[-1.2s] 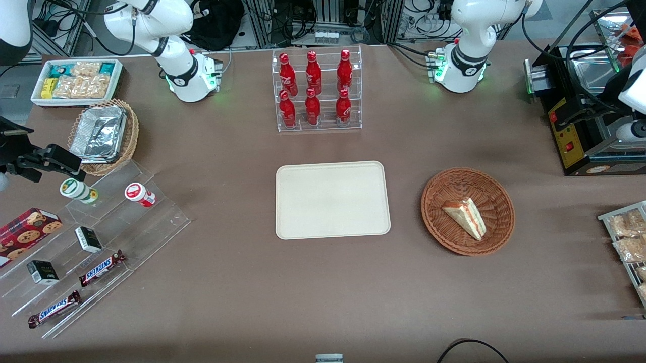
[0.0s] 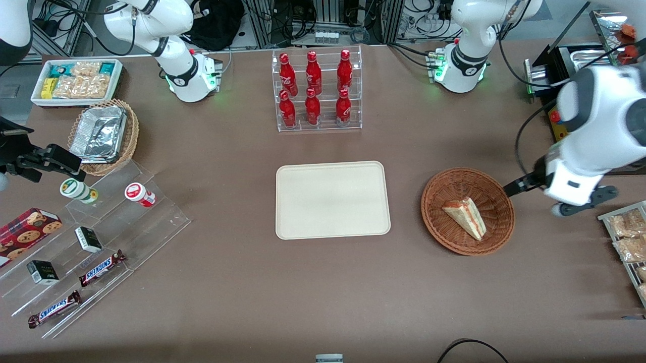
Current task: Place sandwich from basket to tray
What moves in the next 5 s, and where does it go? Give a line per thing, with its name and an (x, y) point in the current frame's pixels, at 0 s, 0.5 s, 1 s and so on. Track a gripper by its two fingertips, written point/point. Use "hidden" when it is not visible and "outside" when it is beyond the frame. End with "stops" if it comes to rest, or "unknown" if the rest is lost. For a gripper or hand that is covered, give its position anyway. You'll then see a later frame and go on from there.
triangular sandwich: (466, 217) (466, 217) (466, 217) (466, 217) (466, 218) (469, 219) (463, 212) (397, 206) (357, 201) (343, 201) (336, 202)
gripper: (509, 192)/(540, 179) (474, 203)/(494, 184) (462, 207)/(481, 190) (456, 213)/(474, 195) (456, 216)/(469, 203) (469, 210)/(473, 206) (463, 205)/(468, 201) (385, 191)/(390, 190) (349, 188)/(353, 187) (330, 188)/(334, 187) (332, 190)/(336, 190)

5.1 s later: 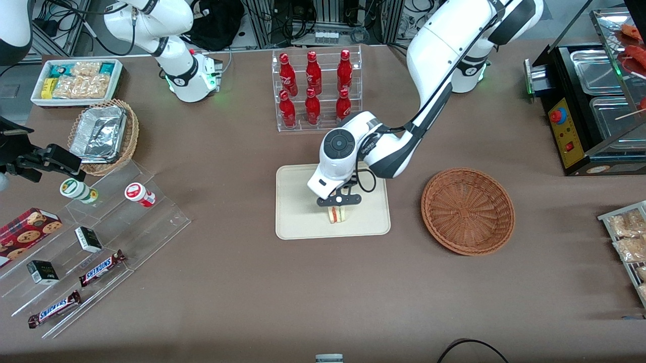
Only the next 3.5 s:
gripper: (332, 190)/(336, 190) (322, 192)/(341, 190) (340, 192)/(370, 183) (422, 185)/(454, 168) (480, 170)/(515, 154) (531, 142)/(573, 132) (547, 133)/(589, 125) (551, 120)/(594, 112)

